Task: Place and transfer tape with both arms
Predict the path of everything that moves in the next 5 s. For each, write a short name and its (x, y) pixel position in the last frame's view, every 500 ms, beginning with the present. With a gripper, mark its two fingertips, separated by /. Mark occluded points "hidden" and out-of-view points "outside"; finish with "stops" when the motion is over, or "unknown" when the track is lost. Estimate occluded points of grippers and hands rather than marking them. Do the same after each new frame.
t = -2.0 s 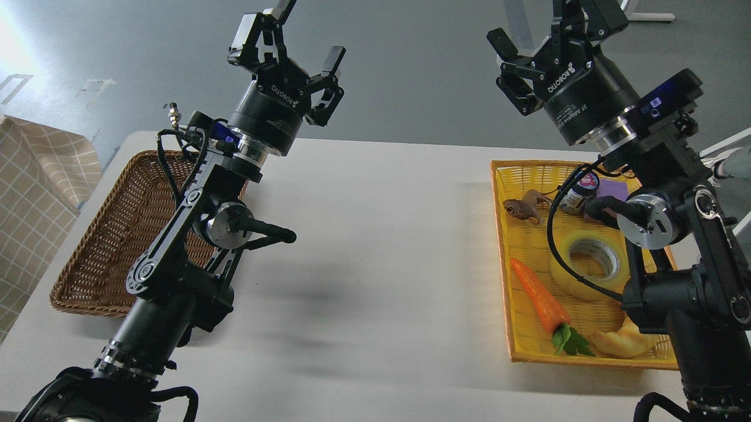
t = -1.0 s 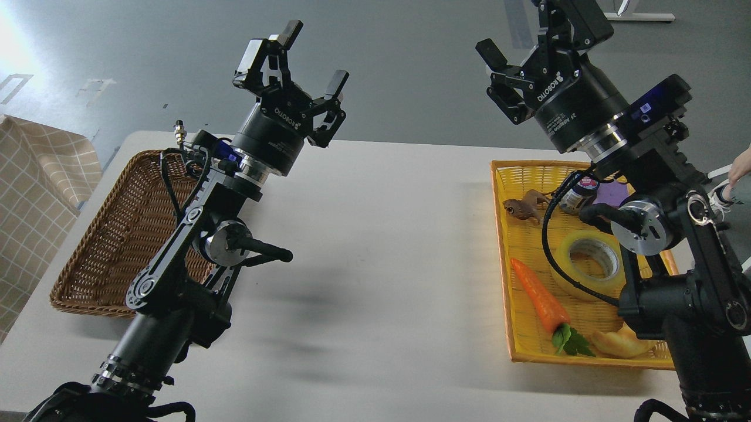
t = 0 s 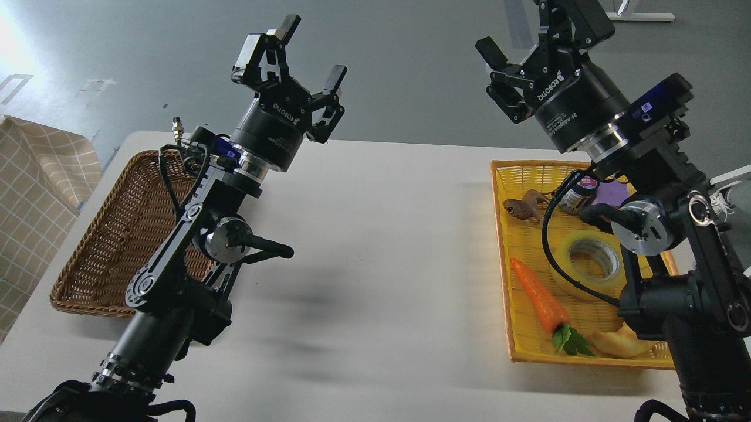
robot's left gripper: (293, 18)/(338, 64) (293, 15)/(337, 62) (292, 17)/(337, 63) (293, 15)/(338, 61) (295, 12)/(340, 59) (297, 14)/(341, 61) (295, 7)/(340, 55) outside/(338, 46) outside/(334, 43) stops
robot's right gripper: outside/(483, 36) outside/(483, 37) outside/(508, 40) outside/(584, 52) (667, 80)/(673, 122) (687, 112)/(703, 148) (709, 108)/(732, 139) (642, 173)/(692, 175) (606, 212)/(655, 212) (610, 230)/(657, 233) (594, 238)/(640, 241)

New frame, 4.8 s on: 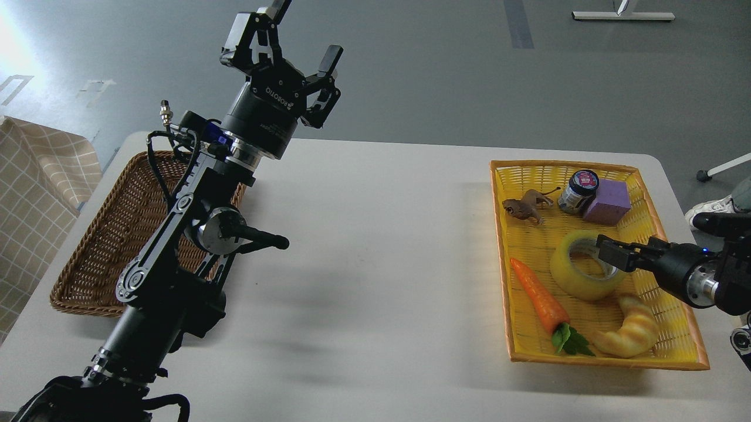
yellow tape roll: (589, 265) (589, 265) (589, 265) (584, 258) (574, 176) (526, 110) (385, 155) (364, 207) (360, 238) (365, 251) (368, 257)
robot's left gripper: outside/(333, 44) outside/(332, 44) (285, 1)/(331, 49) (285, 2)/(331, 50) (285, 2)/(331, 50) (286, 4)/(332, 52) (278, 2)/(325, 50) (276, 2)/(323, 49) (275, 15)/(321, 60) stops
robot's right gripper: (598, 239)/(645, 242) (589, 245)/(634, 246) (602, 256)/(613, 257) (603, 253)/(603, 253) (602, 224)/(602, 224) (556, 97)/(556, 97) (393, 148)/(393, 148) (366, 199)/(366, 199) (372, 225)/(372, 225) (377, 237)/(378, 237) (380, 245)/(382, 244)

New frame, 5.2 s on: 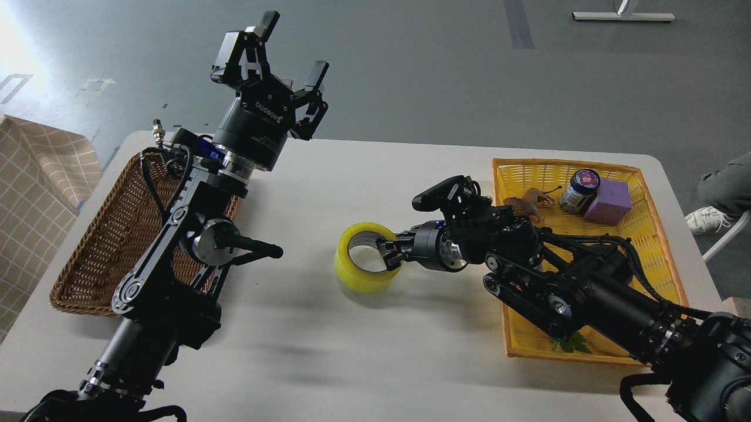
yellow tape roll: (368, 258) (381, 253) (387, 252) stops
robot's left gripper: (272, 14)/(319, 60) (263, 10)/(312, 55) (260, 9)/(309, 54) (263, 10)/(311, 56) (269, 10)/(317, 56) (269, 12)/(321, 57) (260, 6)/(312, 52) (339, 5)/(334, 44) (410, 136)/(373, 131) (373, 193)/(336, 185) (380, 206)/(340, 202)
robot's right gripper: (378, 247)/(385, 243) (377, 243)/(403, 231) (369, 180)/(408, 170) (378, 68)/(411, 82) outside/(517, 29) outside/(592, 4) outside/(564, 27) outside/(558, 25) outside/(562, 15) outside/(565, 2) outside

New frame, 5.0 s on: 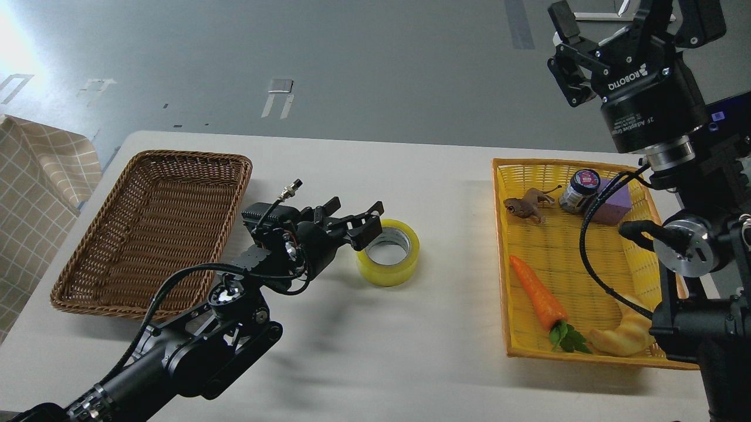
yellow tape roll: (387, 252) (387, 252) (387, 252) (387, 252) (387, 252) (386, 253) (383, 252) (381, 252) (385, 244) (399, 221) (360, 182)
robot's left gripper: (380, 205)/(341, 201) (392, 210)/(350, 205) (397, 223)/(354, 213) (381, 234)/(340, 223) (384, 244)/(349, 232) (378, 247)/(350, 237) (370, 245)/(359, 241) (366, 240)/(366, 240) (372, 228)/(372, 228) (384, 204)/(384, 204) (350, 165)/(350, 165)
robot's right gripper: outside outside/(564, 4) outside/(566, 10) outside/(567, 10) outside/(575, 19) outside/(578, 25) outside/(584, 35) outside/(584, 48) outside/(586, 52) (665, 2)/(598, 54) (678, 1)/(608, 52)

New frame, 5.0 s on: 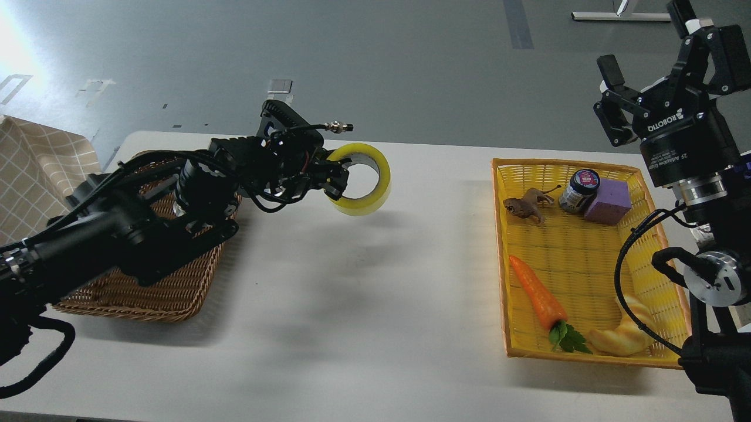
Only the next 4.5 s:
yellow tape roll: (357, 178) (264, 161) (172, 171) (137, 210) (155, 219) (154, 223) stops
robot's left gripper: (343, 160)/(343, 160) (250, 141)/(250, 141) (156, 152)/(156, 152) (123, 191)/(123, 191) (144, 203)/(140, 200) (147, 208)/(128, 196) (167, 195)/(128, 176) (230, 87)/(197, 93) outside/(287, 24) outside/(330, 14)
robot's right gripper: (678, 1)/(608, 52) (672, 7)/(605, 57) (663, 12)/(598, 62) (659, 17)/(595, 67) (657, 33)/(595, 80) (656, 39)/(595, 86) (654, 40)/(593, 87) (656, 32)/(594, 80) outside/(593, 52) outside/(556, 19)

